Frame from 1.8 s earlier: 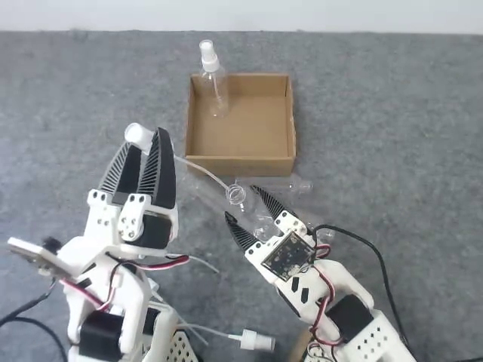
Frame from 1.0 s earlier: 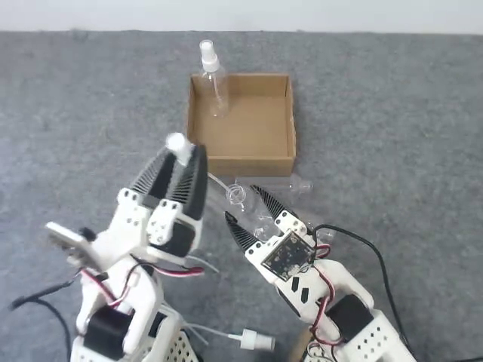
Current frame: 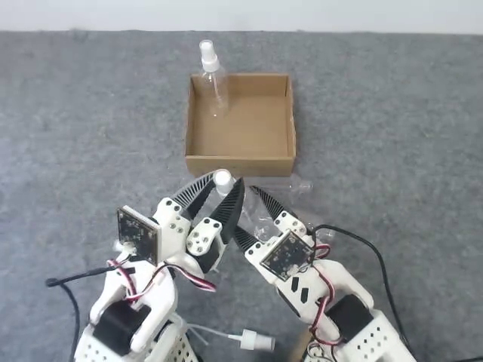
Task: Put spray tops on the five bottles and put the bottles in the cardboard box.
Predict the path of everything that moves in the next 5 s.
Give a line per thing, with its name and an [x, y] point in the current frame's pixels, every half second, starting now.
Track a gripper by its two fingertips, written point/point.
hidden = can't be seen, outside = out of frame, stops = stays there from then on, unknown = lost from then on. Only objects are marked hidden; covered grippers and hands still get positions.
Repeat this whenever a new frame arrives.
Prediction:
white spray top with tube: [225, 186] [225, 188] [225, 190] [225, 192] [230, 198] [229, 194] [234, 190] [239, 188] [242, 188] [255, 194] [269, 199]
clear plastic bottle: [254, 215] [254, 215] [254, 215] [254, 215] [254, 215] [254, 215] [258, 213] [261, 212] [261, 210] [260, 204] [258, 199]
left gripper: [217, 170]/[242, 177] [215, 169]/[239, 176] [212, 168]/[236, 174] [209, 167]/[233, 173] [229, 173]/[241, 179] [210, 168]/[235, 175] [178, 156]/[209, 156] [157, 147]/[193, 142] [179, 152]/[215, 151] [203, 160]/[239, 168] [228, 169]/[262, 184]
right gripper: [225, 212]/[250, 186] [225, 212]/[250, 186] [225, 212]/[250, 186] [225, 212]/[250, 186] [226, 213]/[251, 186] [226, 213]/[251, 187] [230, 209]/[256, 184] [234, 206]/[261, 181] [235, 205]/[261, 181] stops

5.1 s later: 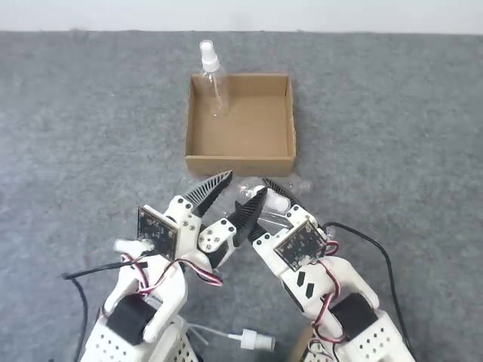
white spray top with tube: [272, 201] [272, 193] [278, 192] [281, 193] [283, 172] [274, 148] hidden hidden hidden hidden hidden
clear plastic bottle: [258, 198] [260, 189] [266, 189] [269, 190] [270, 169] [258, 147] [234, 123] [219, 108] [213, 104] stops
left gripper: [232, 170]/[267, 188] [178, 153]/[213, 153] [131, 150]/[166, 141] [108, 179]/[140, 166] [108, 178]/[140, 164] [108, 177]/[139, 163] [104, 178]/[135, 163] [100, 179]/[130, 164] stops
right gripper: [235, 201]/[263, 178] [244, 195]/[272, 174] [250, 195]/[278, 174] [252, 196]/[281, 175] [250, 175]/[284, 151] [237, 150]/[271, 126] [217, 127]/[247, 106] [203, 112]/[232, 94] [198, 108]/[227, 93] [196, 109]/[225, 94] [195, 110]/[224, 96]

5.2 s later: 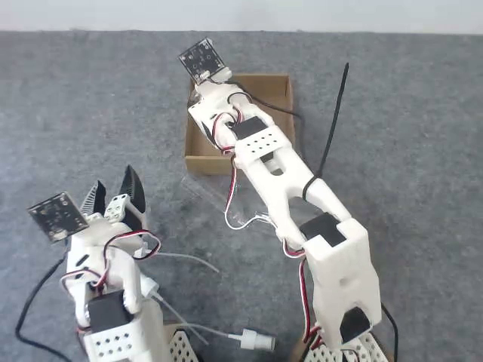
right gripper: [194, 111]/[223, 97] [193, 112]/[223, 98] [194, 116]/[226, 100] [196, 120]/[230, 102] [199, 124]/[235, 104] [208, 127]/[243, 107] [222, 137]/[257, 118] [244, 158]/[281, 144] [266, 179]/[304, 170] [274, 192]/[311, 185] [281, 205]/[318, 199]

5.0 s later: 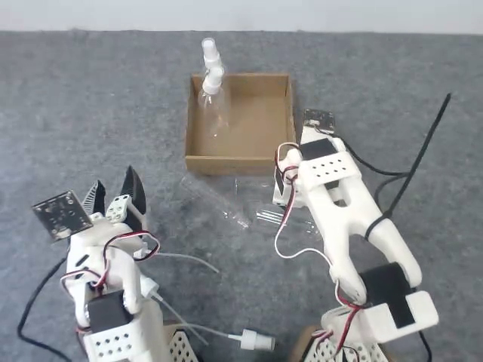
clear plastic bottle: [292, 223] [294, 225] [296, 227] [296, 227] [296, 227] [296, 224] [298, 215] [299, 216] stops
right gripper: [281, 205]/[318, 199] [285, 208]/[320, 202] [288, 210]/[321, 205] [299, 221]/[330, 216] [311, 235]/[338, 228] [323, 233]/[351, 226] [333, 210]/[363, 205] [332, 201]/[363, 198] [329, 191]/[367, 190] [307, 196]/[346, 197] [293, 202]/[332, 206]

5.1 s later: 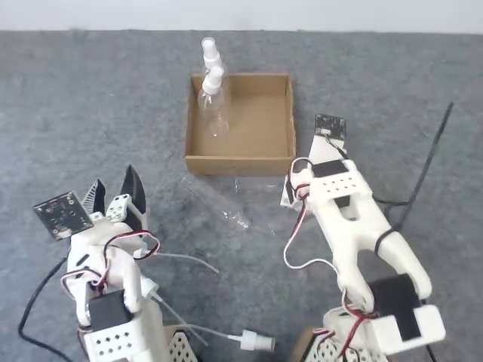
clear plastic bottle: [301, 219] [305, 224] [307, 225] [309, 226] [311, 227] [314, 228] [316, 228] stops
right gripper: [291, 204]/[330, 207] [291, 209]/[330, 213] [292, 214]/[326, 208] [292, 219]/[323, 203] [293, 224]/[319, 198] [298, 220]/[330, 203] [301, 219]/[334, 205] [302, 222]/[334, 208] [303, 225]/[333, 211] [304, 225]/[331, 213] [304, 225]/[329, 214]

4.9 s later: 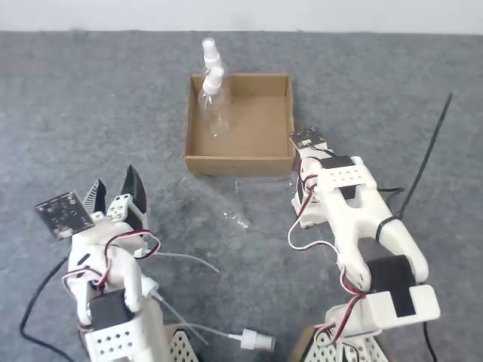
clear plastic bottle: [320, 228] [320, 228] [320, 228] [321, 228] [319, 229] [317, 229] [319, 228] [320, 226] [299, 235] [281, 214] [270, 201]
right gripper: [304, 225]/[329, 214] [304, 225]/[329, 214] [306, 228]/[330, 216] [307, 230]/[332, 218] [302, 232]/[330, 221] [297, 236]/[328, 225] [299, 236]/[329, 225] [301, 236]/[330, 225] [278, 239]/[307, 219] [257, 217]/[288, 195] [248, 206]/[279, 183]

